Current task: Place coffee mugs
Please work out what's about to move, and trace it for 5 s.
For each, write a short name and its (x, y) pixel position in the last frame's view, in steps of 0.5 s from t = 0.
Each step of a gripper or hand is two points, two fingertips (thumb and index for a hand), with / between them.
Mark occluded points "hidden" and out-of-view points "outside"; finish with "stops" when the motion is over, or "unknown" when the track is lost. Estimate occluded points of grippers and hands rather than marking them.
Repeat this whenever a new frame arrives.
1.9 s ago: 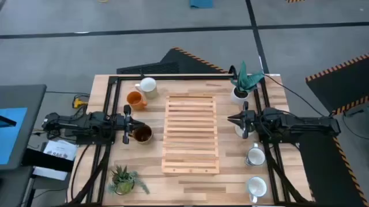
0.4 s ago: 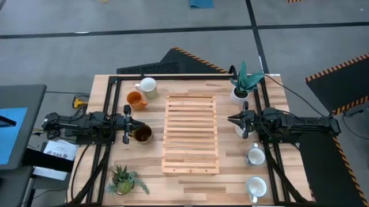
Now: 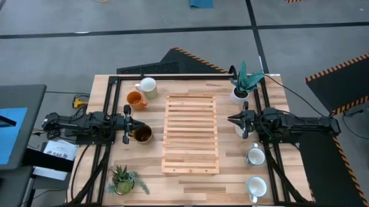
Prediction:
hand on the left: outside outside outside outside (269, 25)/(265, 28) (282, 43)/(277, 46) (304, 73)/(299, 76) (323, 110)/(316, 114) outside outside outside

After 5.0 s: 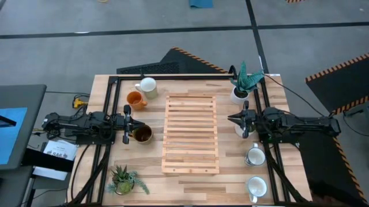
white mug with green interior: (246, 127) (246, 127) (246, 127) hidden hidden hidden hidden hidden (200, 109) (183, 102) (181, 100)
robot's right gripper: (228, 118)/(228, 116) (239, 95)/(239, 93) (241, 122)/(245, 118) (241, 134)/(245, 129) (242, 133)/(245, 127) (242, 133)/(246, 128) (248, 133)/(248, 132) (242, 142)/(242, 141) (198, 121)/(198, 120) (182, 113)/(182, 112) (179, 112)/(179, 111)

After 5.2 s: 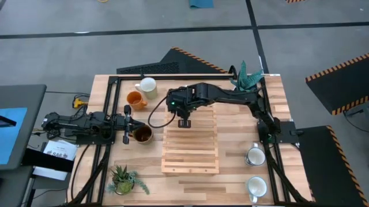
robot's left gripper: (145, 125)/(145, 125) (145, 125)/(145, 125) (145, 125)/(145, 125) (145, 125)/(145, 125) (145, 125)/(145, 125) (145, 125)/(145, 125) (145, 124)/(145, 124) (141, 106)/(142, 108) (136, 104)/(141, 109) (137, 99)/(142, 104) (136, 104)/(140, 108)
robot's right gripper: (179, 112)/(179, 110) (179, 113)/(180, 108) (176, 111)/(176, 106) (181, 105)/(182, 100) (204, 114)/(204, 109) (222, 120)/(223, 115) (221, 126)/(222, 121) (220, 125)/(221, 120) stops

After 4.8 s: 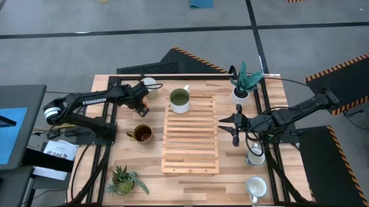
orange mug: (136, 101) (136, 101) (136, 99) (169, 114) (193, 117) (203, 104) (204, 100) stops
robot's left gripper: (137, 103)/(141, 108) (136, 107)/(136, 108) (143, 105)/(143, 105) (166, 133)/(166, 133) (206, 117)/(206, 117) (208, 106)/(208, 106) (205, 109)/(205, 109) (204, 106)/(204, 109) (204, 103)/(204, 109) (204, 102)/(204, 108) (202, 97)/(202, 103)

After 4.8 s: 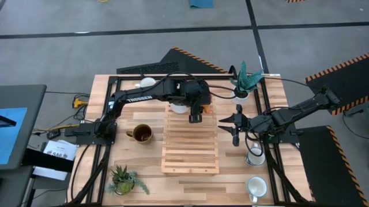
blue and white patterned mug: (255, 156) (255, 156) (255, 156) (255, 156) (255, 156) hidden hidden (250, 155) (235, 152) (212, 132) (211, 131)
hand on the left: outside outside outside outside outside outside outside (356, 66)/(354, 72) (334, 24)/(334, 29) outside outside
robot's left gripper: (204, 101)/(204, 107) (194, 94)/(195, 101) (176, 112)/(176, 120) (155, 115)/(155, 121) (155, 120)/(155, 126) stops
robot's right gripper: (218, 127)/(219, 122) (218, 126)/(219, 121) (218, 126)/(219, 121) (219, 131)/(220, 126) (248, 155)/(250, 151) (249, 163)/(252, 159) (248, 163)/(251, 159) (248, 160)/(248, 159) (242, 169)/(242, 168) (218, 139)/(218, 138) (211, 142)/(211, 141)

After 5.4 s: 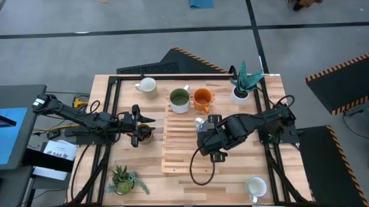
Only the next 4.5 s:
robot's left gripper: (155, 121)/(156, 127) (155, 121)/(156, 127) (155, 121)/(156, 127) (155, 121)/(156, 127) (155, 120)/(156, 126) (155, 120)/(156, 126) (156, 120)/(156, 126) (155, 119)/(156, 126) (155, 117)/(156, 124) (150, 100)/(153, 105)
robot's right gripper: (209, 139)/(209, 138) (205, 138)/(205, 135) (205, 135)/(205, 132) (204, 135)/(204, 128) (206, 135)/(206, 126) (213, 129)/(213, 120) (229, 124)/(232, 115) (230, 134)/(232, 126) (228, 135)/(228, 127) (226, 134)/(226, 126)

